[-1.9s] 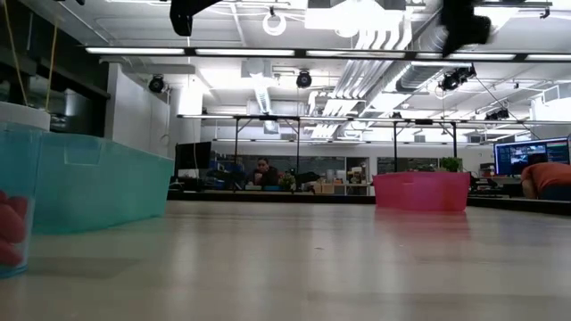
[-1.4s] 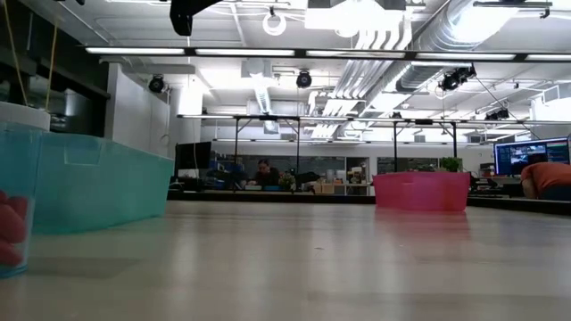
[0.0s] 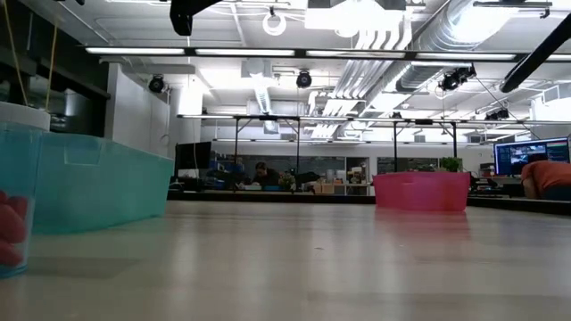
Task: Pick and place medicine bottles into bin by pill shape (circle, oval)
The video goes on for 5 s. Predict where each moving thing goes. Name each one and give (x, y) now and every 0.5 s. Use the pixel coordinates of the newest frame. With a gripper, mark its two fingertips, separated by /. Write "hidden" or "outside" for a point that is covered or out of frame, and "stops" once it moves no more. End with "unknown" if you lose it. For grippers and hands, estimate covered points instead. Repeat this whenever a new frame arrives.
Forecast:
robot's left gripper: outside outside outside outside outside (232, 0)/outside (232, 3)/outside stops
robot's right gripper: outside outside outside outside outside outside outside outside outside outside (397, 83)/(394, 86)

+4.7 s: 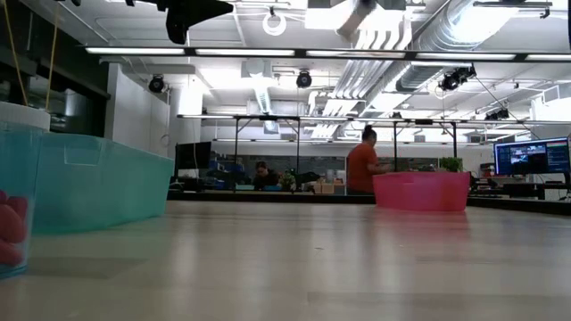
robot's left gripper: (231, 7)/outside (230, 9)/outside (230, 9)/outside (230, 11)/outside (230, 14)/outside (231, 11)/outside (232, 7)/outside (232, 6)/outside (200, 15)/outside (199, 25)/outside (100, 65)/outside
robot's right gripper: (362, 1)/(358, 9) (419, 120)/(418, 121) (420, 171)/(421, 170) (413, 181)/(416, 180) (386, 138)/(392, 143) (328, 22)/(328, 40) outside/(333, 15) outside/(335, 11) outside/(335, 17) outside/(336, 19) (342, 3)/(339, 30)

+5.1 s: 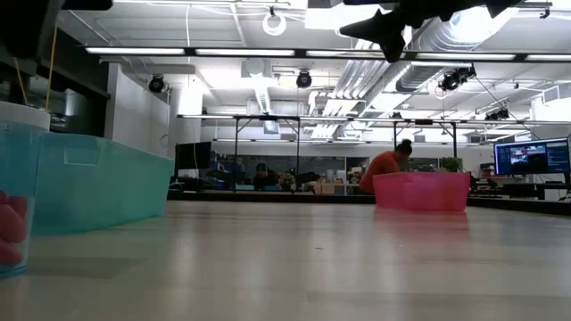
translucent bottle with red pills: hidden hidden hidden hidden hidden hidden hidden hidden (250, 23) (123, 79) hidden
robot's left gripper: (86, 77)/(38, 21) (39, 118)/outside (40, 149)/outside (35, 165)/outside (5, 158)/outside outside outside outside outside (124, 73)/(114, 64) (99, 145)/(85, 145)
robot's right gripper: (342, 5)/(340, 32) (343, 15)/(341, 39) (343, 17)/(342, 41) (343, 17)/(342, 41) (344, 19)/(343, 44) (345, 22)/(344, 46) outside/(344, 21) outside outside outside/(345, 4) outside/(344, 10)

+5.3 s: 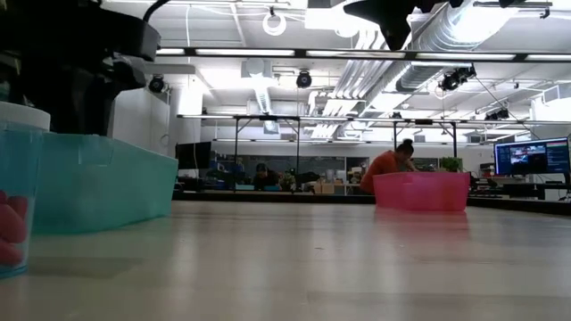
robot's left gripper: (115, 152)/(104, 154) (82, 157)/(67, 155) (84, 158)/(71, 157) (70, 169)/(59, 169) (94, 171)/(83, 169) (84, 170)/(72, 169) (106, 150)/(86, 145) outside outside outside outside
robot's right gripper: outside/(344, 10) outside/(344, 11) outside/(344, 11) outside/(344, 11) outside/(344, 11) outside/(344, 11) outside/(344, 11) outside/(343, 3) outside outside outside

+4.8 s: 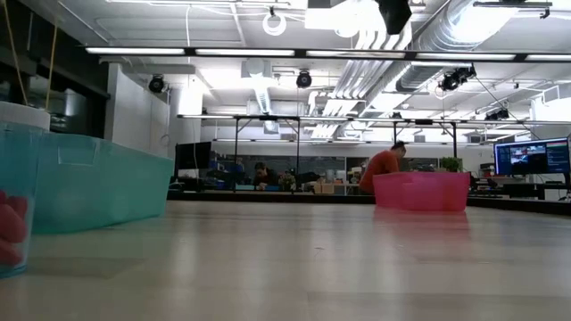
blue bottle with red oval pills: (14, 190) (14, 190) (14, 190) (14, 190) (68, 125) (223, 23) (260, 1) (260, 0) (191, 16) (112, 105) hidden
robot's left gripper: outside (147, 113)/(57, 95) (144, 144)/(65, 145) (138, 170)/(64, 177) (134, 153)/(103, 154) outside (250, 11)/outside (248, 4)/outside (225, 18)/(223, 5) (123, 116)/(112, 112) (125, 170)/(112, 173)
robot's right gripper: outside outside/(352, 10) outside/(352, 15) outside/(352, 18) outside/(352, 19) outside/(352, 16) outside/(349, 24) outside/(344, 12) outside/(346, 17) (351, 0)/(347, 24) (349, 5)/(347, 27)

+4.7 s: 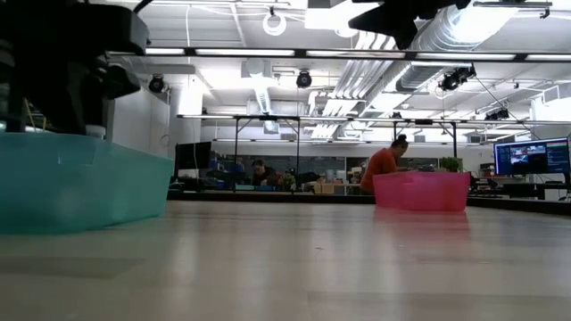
robot's left gripper: (116, 148)/(105, 148) (126, 175)/(113, 179) (127, 170)/(103, 174) (222, 25)/(224, 6) (250, 10)/outside (251, 2)/outside outside (184, 1)/(184, 1) (152, 27)/(152, 27) (145, 57)/(145, 57) (146, 64)/(146, 64)
robot's right gripper: (350, 2)/(347, 25) (349, 5)/(347, 27) (349, 6)/(348, 28) (350, 6)/(348, 28) outside/(342, 9) outside/(338, 6) outside/(339, 14) outside/(339, 16) outside/(339, 18) outside/(340, 19) outside/(343, 25)

